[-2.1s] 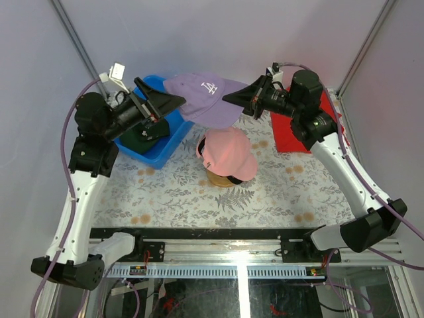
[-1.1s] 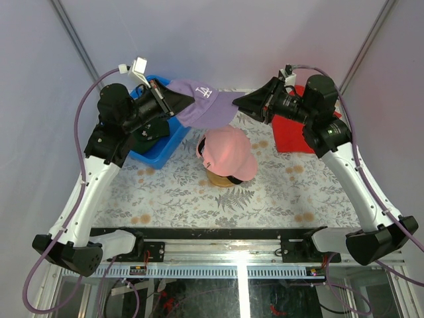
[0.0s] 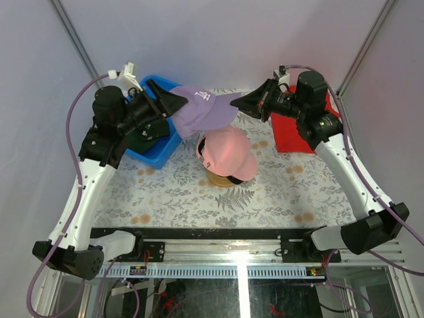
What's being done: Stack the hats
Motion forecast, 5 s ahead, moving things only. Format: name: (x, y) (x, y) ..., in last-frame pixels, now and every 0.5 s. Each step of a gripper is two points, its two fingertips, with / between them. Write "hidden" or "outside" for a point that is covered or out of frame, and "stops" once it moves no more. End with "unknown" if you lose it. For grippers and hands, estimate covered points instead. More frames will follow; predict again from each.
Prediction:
purple LA cap: (202, 110) (208, 117) (219, 117) (223, 125) (224, 131) (224, 133) (222, 129) (210, 125) (206, 122) (208, 126) (210, 132)
robot's left gripper: (176, 103)/(186, 98) (165, 139)/(172, 132) (186, 155)/(192, 150) (187, 156)/(195, 149) (194, 155)/(201, 147) (198, 153)/(206, 145) (199, 150)/(207, 143) (198, 149)/(207, 141) (186, 145)/(194, 138) (188, 153)/(197, 145) (191, 156)/(200, 150)
robot's right gripper: (232, 103)/(232, 103) (240, 109)/(240, 109) (252, 113)/(252, 113) (255, 123)/(255, 123) (256, 131)/(256, 131) (256, 134)/(256, 134) (256, 130)/(256, 130) (238, 124)/(238, 124) (237, 118)/(237, 118) (239, 127)/(239, 127) (241, 132)/(241, 132)

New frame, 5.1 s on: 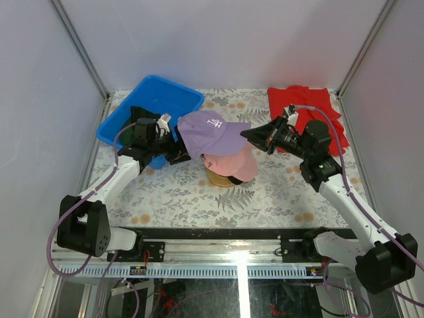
purple LA cap: (211, 134) (218, 134) (224, 142) (232, 148) (234, 154) (235, 159) (232, 159) stops
robot's left gripper: (192, 157)/(201, 151) (194, 158)/(203, 151) (196, 161)/(205, 154) (197, 163)/(204, 157) (198, 164)/(205, 159) (199, 167)/(206, 162) (200, 168)/(207, 163) (200, 168)/(206, 164) (197, 170)/(205, 166) (191, 161)/(200, 155) (163, 132)/(173, 125)
robot's right gripper: (242, 133)/(242, 133) (249, 135)/(249, 135) (256, 146)/(256, 146) (268, 151)/(268, 151) (267, 161)/(267, 161) (267, 173)/(267, 173) (259, 179)/(260, 179) (261, 185)/(263, 186) (264, 191)/(266, 192) (266, 191)/(268, 193) (266, 190)/(271, 193)

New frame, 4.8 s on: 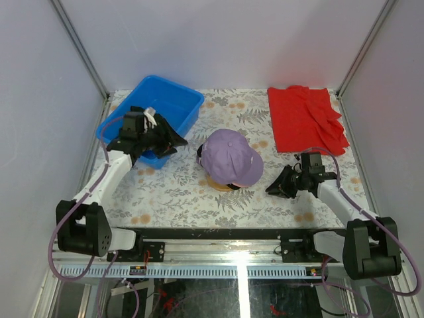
dark green NY cap: (142, 131) (142, 131) (142, 131) (143, 131) (145, 132) (149, 133) (150, 131) (155, 125) (159, 109) (160, 91) (181, 102)
robot's left gripper: (178, 150)/(187, 142) (140, 124)/(153, 116) (131, 121)/(143, 116) (127, 123)/(140, 117) (136, 133)/(148, 127) (144, 133)/(157, 128) (151, 130)/(151, 130) (152, 117)/(152, 117) (155, 104)/(155, 103) (157, 82)/(157, 82) (182, 95)/(182, 95)
robot's right gripper: (266, 190)/(269, 192) (264, 180)/(276, 188) (265, 179)/(277, 189) (265, 175)/(276, 186) (264, 174)/(274, 186) (263, 173)/(274, 185) (264, 173)/(275, 184) (265, 170)/(276, 182) (267, 164)/(276, 174) (269, 141)/(277, 146) (231, 119)/(247, 113)

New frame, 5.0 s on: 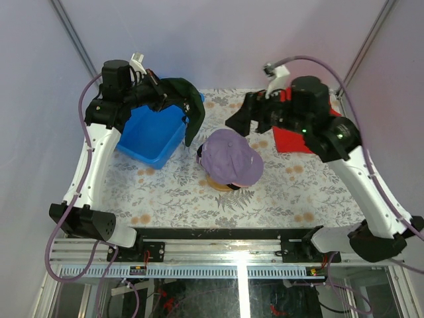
dark green NY cap: (183, 103) (183, 103) (183, 103) (187, 105) (210, 111) (218, 115) (218, 112) (211, 115) (207, 122) (211, 120) (228, 112)
robot's left gripper: (182, 95)/(182, 95) (182, 96)/(183, 96) (183, 96)/(183, 96) (183, 96)/(183, 96) (180, 92)/(184, 87) (189, 101)/(192, 92) (192, 105)/(194, 93) (194, 108)/(196, 94) (196, 113)/(198, 104) (204, 102)/(204, 102) (214, 86)/(214, 86)
robot's right gripper: (227, 121)/(244, 114) (209, 121)/(230, 111) (194, 117)/(215, 109) (195, 108)/(201, 107) (220, 114)/(220, 114) (230, 114)/(230, 114) (237, 100)/(237, 100) (214, 110)/(214, 110) (207, 119)/(207, 119) (206, 132)/(224, 119) (284, 129)/(300, 120)

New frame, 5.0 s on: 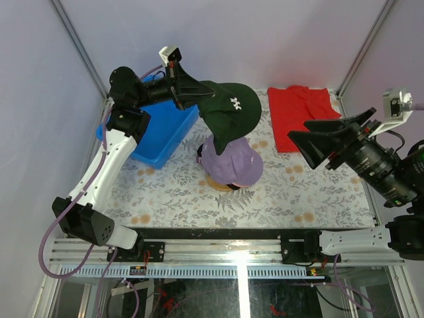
dark green NY cap: (229, 112) (228, 111) (223, 117) (224, 117) (224, 117) (222, 116) (216, 113) (218, 94) (213, 104) (209, 123) (217, 141)
robot's left gripper: (214, 87)/(214, 87) (212, 84)/(211, 84) (210, 89)/(210, 88) (211, 88)/(211, 88) (212, 86)/(212, 86) (212, 86)/(212, 86) (188, 77)/(187, 72) (158, 113)/(160, 107) (173, 163)/(175, 155) (175, 160)/(177, 153) (176, 163)/(179, 156)
robot's right gripper: (285, 130)/(301, 120) (245, 116)/(268, 109) (277, 94)/(289, 100) (281, 101)/(278, 106) (263, 113)/(262, 118) (248, 116)/(247, 119) (245, 112)/(245, 112) (254, 89)/(254, 89) (246, 102)/(246, 102) (237, 119)/(237, 119) (243, 138)/(243, 138)

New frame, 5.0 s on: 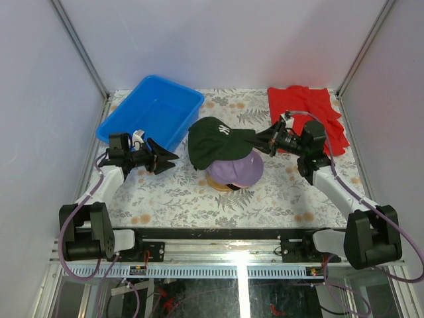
dark green NY cap: (218, 142) (225, 145) (227, 145) (227, 145) (229, 146) (233, 152) (234, 158) (233, 160) (233, 161) (231, 159) (228, 157)
robot's left gripper: (176, 163)/(179, 156) (182, 159)/(185, 153) (188, 158)/(191, 152) (194, 158)/(198, 152) (197, 159)/(202, 154) (201, 160)/(207, 156) (202, 163)/(207, 159) (203, 163)/(208, 160) (204, 162)/(209, 159) (201, 171)/(206, 168) (196, 180)/(201, 178)
robot's right gripper: (245, 139)/(245, 139) (253, 144)/(253, 144) (255, 145)/(255, 145) (255, 144)/(255, 144) (257, 148)/(257, 148) (263, 161)/(263, 161) (262, 167)/(262, 167) (262, 176)/(262, 176) (260, 179)/(260, 179) (263, 174)/(268, 178) (266, 181)/(271, 185)

